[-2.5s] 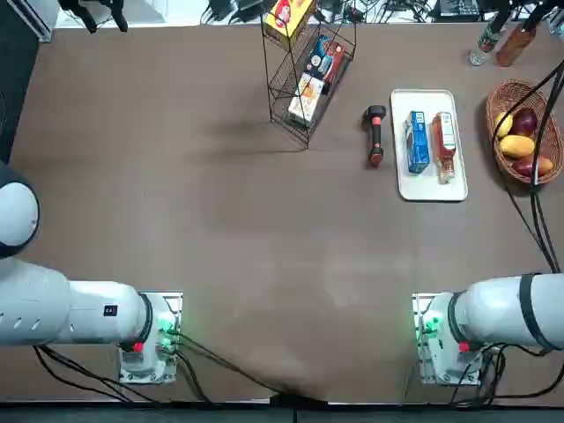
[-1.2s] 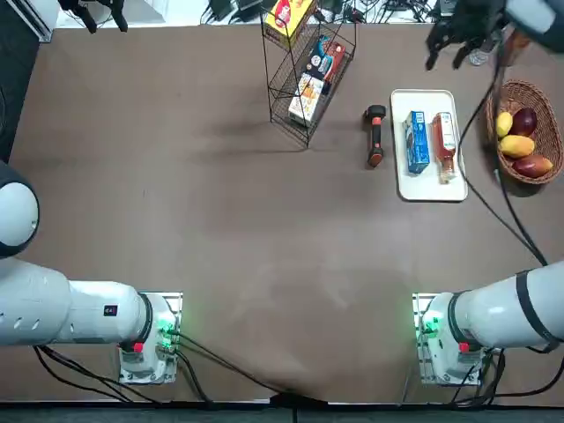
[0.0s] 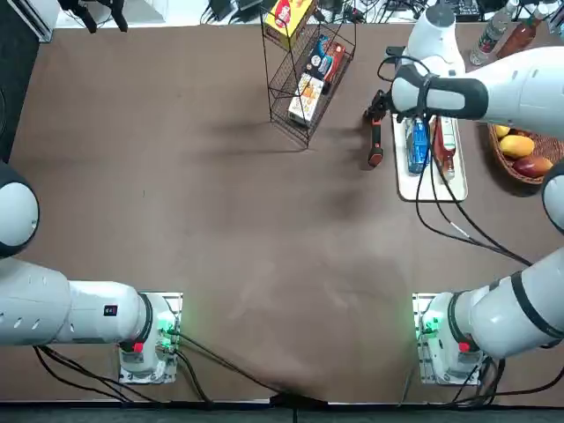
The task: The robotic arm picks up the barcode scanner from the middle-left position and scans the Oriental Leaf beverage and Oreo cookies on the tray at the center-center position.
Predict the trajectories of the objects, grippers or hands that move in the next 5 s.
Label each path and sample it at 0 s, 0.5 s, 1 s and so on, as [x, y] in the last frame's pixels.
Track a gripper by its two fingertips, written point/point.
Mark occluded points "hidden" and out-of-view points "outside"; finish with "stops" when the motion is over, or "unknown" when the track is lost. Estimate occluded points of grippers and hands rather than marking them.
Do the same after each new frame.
black and red barcode scanner: [375, 135] [375, 135] [375, 135] [375, 135] [375, 135] [376, 134] [382, 126] [404, 109] [421, 111] [427, 114] [432, 117]
right gripper: [367, 119]/[389, 122] [363, 124]/[387, 126] [363, 126]/[386, 128] [363, 127]/[386, 129] [365, 128]/[384, 130] [370, 129]/[381, 129] [376, 121]/[387, 122] [397, 104]/[409, 105] [416, 107]/[427, 106] [422, 110]/[433, 108] [427, 113]/[438, 110]

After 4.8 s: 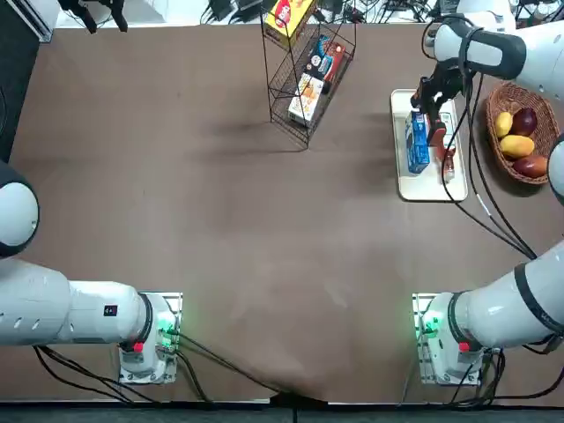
black and red barcode scanner: [431, 116] [434, 119] [434, 119] [431, 116] [408, 119] [388, 122] [382, 126] [382, 129] [381, 133] stops
right gripper: [426, 112]/[437, 109] [428, 114]/[440, 111] [428, 115]/[440, 112] [426, 112]/[437, 109] [402, 114]/[414, 114] [381, 117]/[393, 118] [376, 123]/[388, 124] [376, 125]/[387, 126] [375, 129]/[386, 130] stops

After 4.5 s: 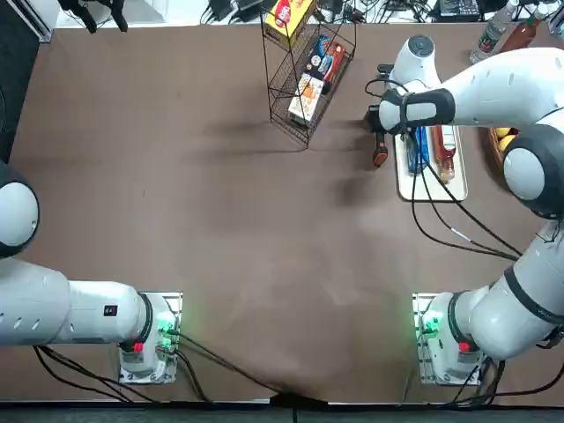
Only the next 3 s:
right gripper: [374, 131]/[385, 131] [372, 131]/[387, 131] [382, 112]/[402, 114] [393, 94]/[416, 96] [419, 74]/[445, 74] [451, 57]/[478, 54] [469, 48]/[499, 45]

